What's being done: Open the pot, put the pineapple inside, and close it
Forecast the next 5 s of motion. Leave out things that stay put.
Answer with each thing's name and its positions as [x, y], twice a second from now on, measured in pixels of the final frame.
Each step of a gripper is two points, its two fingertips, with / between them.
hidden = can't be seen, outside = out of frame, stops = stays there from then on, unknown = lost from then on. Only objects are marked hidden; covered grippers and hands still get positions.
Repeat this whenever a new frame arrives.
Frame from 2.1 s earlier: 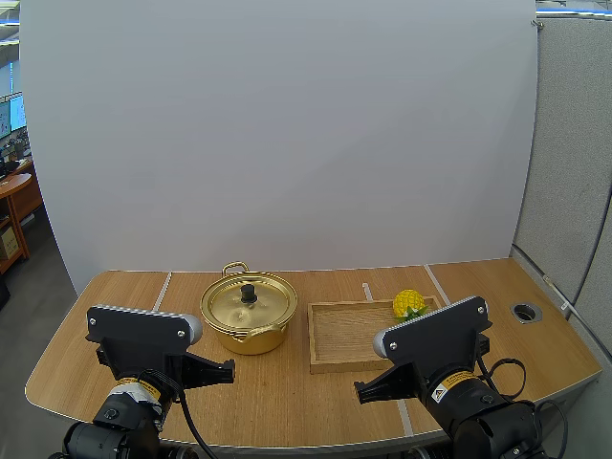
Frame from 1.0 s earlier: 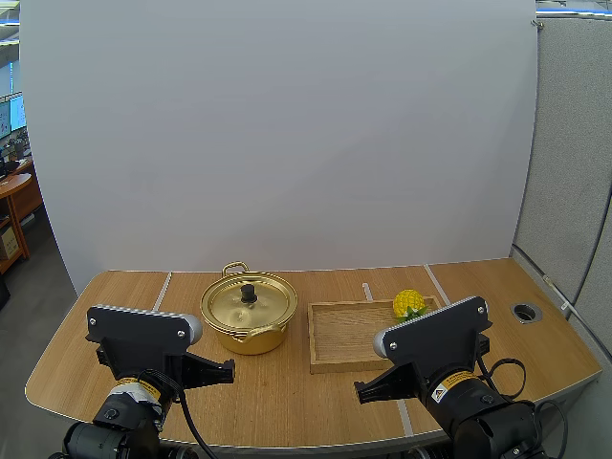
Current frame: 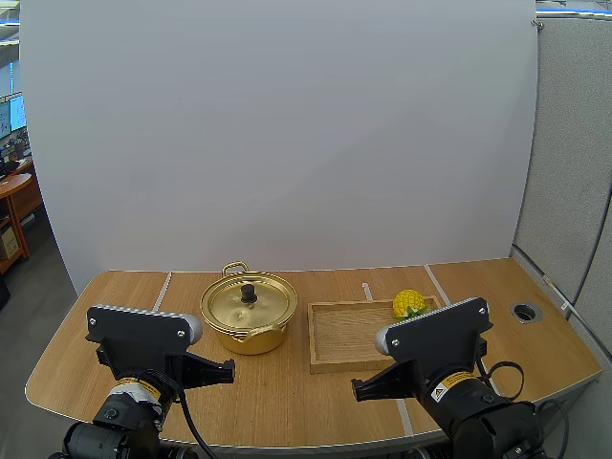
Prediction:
robot's left gripper: [183, 325]/[183, 325] [183, 323]/[183, 323] [151, 244]/[151, 244] [126, 239]/[126, 239] [133, 255]/[133, 255] [192, 248]/[192, 248] [213, 252]/[213, 252] [212, 251]/[217, 252] [193, 235]/[236, 254] [209, 244]/[245, 265] [231, 252]/[262, 270]
robot's right gripper: [401, 342]/[401, 342] [400, 340]/[400, 340] [420, 263]/[420, 263] [432, 287]/[432, 287] [442, 279]/[442, 279] [434, 283]/[434, 283] [419, 297]/[419, 297] [408, 300]/[436, 294] [397, 303]/[453, 290] stops

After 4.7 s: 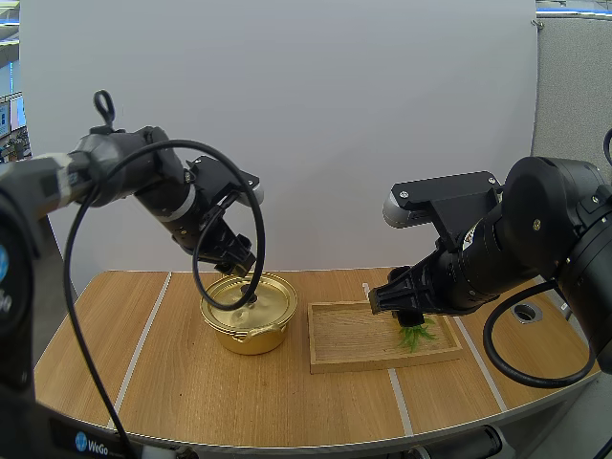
gold pot lid with black knob: [249, 302] [249, 302] [249, 302] [249, 302] [248, 301] [245, 257] [234, 131] hidden hidden hidden hidden
robot's left gripper: [219, 243]/[252, 262] [234, 267]/[264, 283] [236, 273]/[265, 288] [237, 281]/[266, 295] [246, 286]/[257, 291] [246, 260]/[256, 265] [232, 122]/[246, 130] outside outside outside outside
robot's right gripper: [397, 303]/[453, 290] [397, 303]/[453, 290] [397, 303]/[453, 290] [397, 303]/[453, 290] [397, 303]/[453, 290] [397, 303]/[453, 290] [397, 303]/[453, 290] [397, 303]/[453, 290] [397, 303]/[453, 290] [404, 300]/[459, 290] [396, 274]/[445, 270]

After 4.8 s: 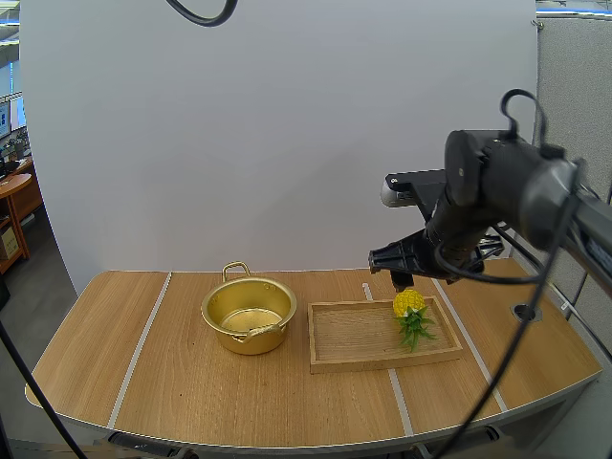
yellow toy pineapple: [411, 317] [411, 317] [411, 317] [411, 317] [411, 317] [411, 317] [411, 317] [411, 317] [412, 316] [410, 290] [373, 255]
robot's right gripper: [401, 280]/[452, 273] [386, 272]/[431, 269] [397, 279]/[438, 278] [395, 287]/[434, 285] [395, 286]/[433, 285] [394, 284]/[433, 285] [393, 296]/[431, 297] [391, 308]/[428, 309] [392, 311]/[426, 312] [393, 278]/[429, 278] [337, 229]/[375, 220]

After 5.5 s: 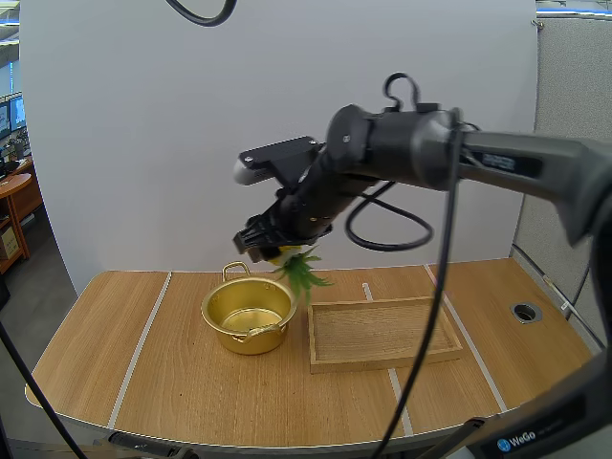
yellow toy pineapple: [291, 263] [252, 273] [253, 299] [251, 304] [249, 309] stops
robot's right gripper: [249, 251]/[284, 235] [220, 270]/[252, 256] [225, 299]/[255, 285] [228, 316]/[257, 302] [227, 317]/[258, 301] [220, 286]/[253, 270] [220, 228]/[260, 213] [248, 202]/[296, 183] [276, 234]/[326, 209] [319, 299]/[368, 266] [336, 345]/[383, 307]

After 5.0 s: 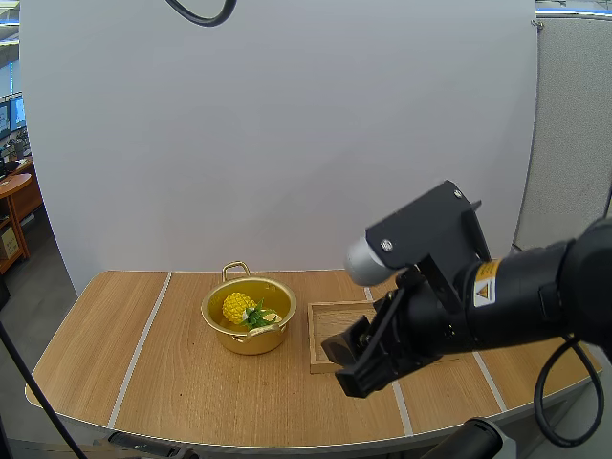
gold pot lid with black knob: hidden hidden hidden hidden hidden [190, 67] [209, 190] [225, 255] [233, 276] [240, 289] [245, 299]
robot's left gripper: outside outside outside outside outside [180, 40]/[198, 48] [204, 174]/[218, 182] [222, 236]/[234, 244] [230, 257]/[241, 264] [238, 277]/[249, 283] [244, 280]/[254, 286]
robot's right gripper: [336, 345]/[383, 307] [364, 334]/[369, 330] [360, 315]/[360, 315] [362, 310]/[362, 310] [362, 309]/[362, 309] [362, 309]/[362, 309] [362, 309]/[362, 309] [362, 309]/[362, 309] [362, 309]/[362, 309] [365, 310]/[365, 310] [366, 314]/[366, 314]

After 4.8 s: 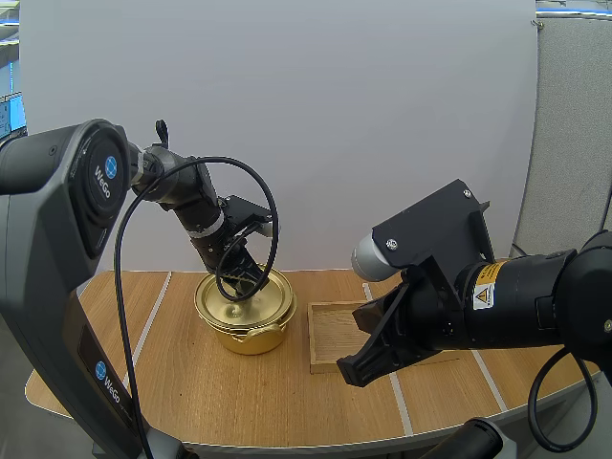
robot's left gripper: [242, 279]/[252, 285] [245, 284]/[255, 290] [247, 285]/[257, 291] [240, 285]/[267, 300] [234, 243]/[264, 263] [211, 173]/[252, 207] [170, 131]/[235, 173] [180, 199]/[207, 214] [185, 275]/[185, 275] [146, 209]/[147, 209] [180, 282]/[180, 282]
robot's right gripper: [365, 312]/[365, 312] [366, 314]/[366, 314] [366, 314]/[366, 314] [366, 314]/[366, 314] [366, 314]/[366, 314] [374, 316]/[374, 316] [395, 312]/[395, 312] [419, 292]/[419, 292] [419, 273]/[419, 273] [404, 262]/[404, 262] [395, 315]/[395, 315]

